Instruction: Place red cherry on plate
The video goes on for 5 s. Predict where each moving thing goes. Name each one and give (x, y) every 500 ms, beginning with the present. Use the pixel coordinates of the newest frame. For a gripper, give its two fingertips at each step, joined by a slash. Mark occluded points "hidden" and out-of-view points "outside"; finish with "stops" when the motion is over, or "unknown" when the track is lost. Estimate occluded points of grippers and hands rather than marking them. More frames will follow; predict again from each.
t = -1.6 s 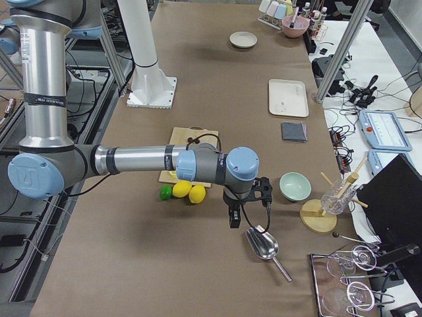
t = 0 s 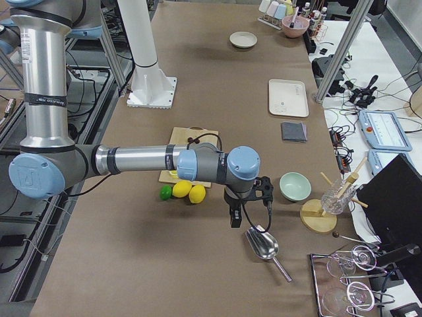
cream round plate: (243, 40) (243, 40) (243, 40) (243, 40) (243, 40) (243, 40) (242, 40) (241, 40) (242, 41) (248, 42) (253, 44)
robot's left gripper: outside outside outside outside/(244, 2) (246, 17)/(245, 21) (245, 28)/(243, 33) (244, 30)/(242, 34) (243, 33)/(241, 36) (244, 34)/(244, 34) (256, 23)/(256, 23) (258, 28)/(259, 28)
robot's right gripper: (232, 199)/(234, 223) (232, 199)/(234, 223) (232, 198)/(234, 222) (232, 199)/(234, 223) (232, 199)/(233, 223) (232, 198)/(234, 222) (232, 198)/(233, 222) (232, 198)/(233, 222) (232, 198)/(233, 222) (234, 197)/(236, 221) (238, 193)/(240, 216)

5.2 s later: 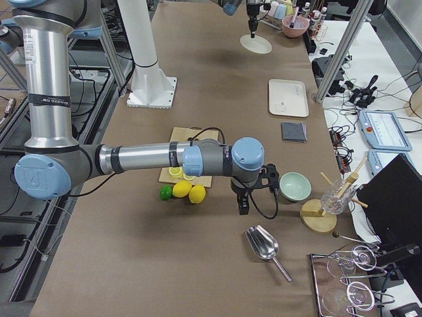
cream round plate: (256, 44) (245, 65) (235, 86) (232, 89) stops
pair of dark red cherries: (193, 140) (193, 140) (193, 140) (193, 140) (193, 140) (193, 140) (193, 140) (193, 139) (193, 137) (198, 128) (207, 110)
robot's left gripper: (254, 36)/(254, 36) (239, 62)/(239, 62) (232, 77)/(232, 77) (229, 79)/(229, 80) (230, 75)/(232, 78) (243, 63)/(246, 67) (249, 58)/(251, 63) (250, 58)/(252, 62) (250, 57)/(252, 62) (250, 57)/(252, 62) (254, 51)/(256, 56)
robot's right gripper: (239, 187)/(242, 211) (239, 185)/(243, 208) (239, 183)/(242, 205) (246, 148)/(248, 167) (233, 119)/(234, 135) (215, 126)/(215, 141) (204, 134)/(201, 148) (198, 134)/(195, 147) (197, 138)/(197, 140) (198, 133)/(198, 134) (209, 111)/(209, 112)

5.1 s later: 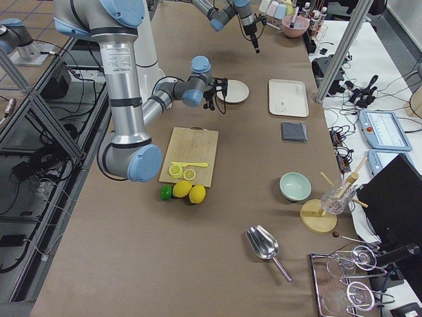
pair of dark red cherries: (209, 107) (224, 92) (231, 85) (232, 88) (233, 90) stops
robot's left gripper: (257, 48)/(258, 53) (263, 26)/(264, 33) (260, 8)/(260, 15) (260, 3)/(259, 9) outside/(258, 6) outside outside outside outside stops
robot's right gripper: (212, 106)/(212, 106) (229, 87)/(229, 87) (233, 85)/(233, 85) (233, 82)/(233, 84) (238, 76)/(238, 87) (240, 89)/(240, 102) (242, 122)/(244, 138) (240, 183)/(246, 204) (233, 211)/(238, 235) (232, 213)/(236, 238) (232, 214)/(236, 239)

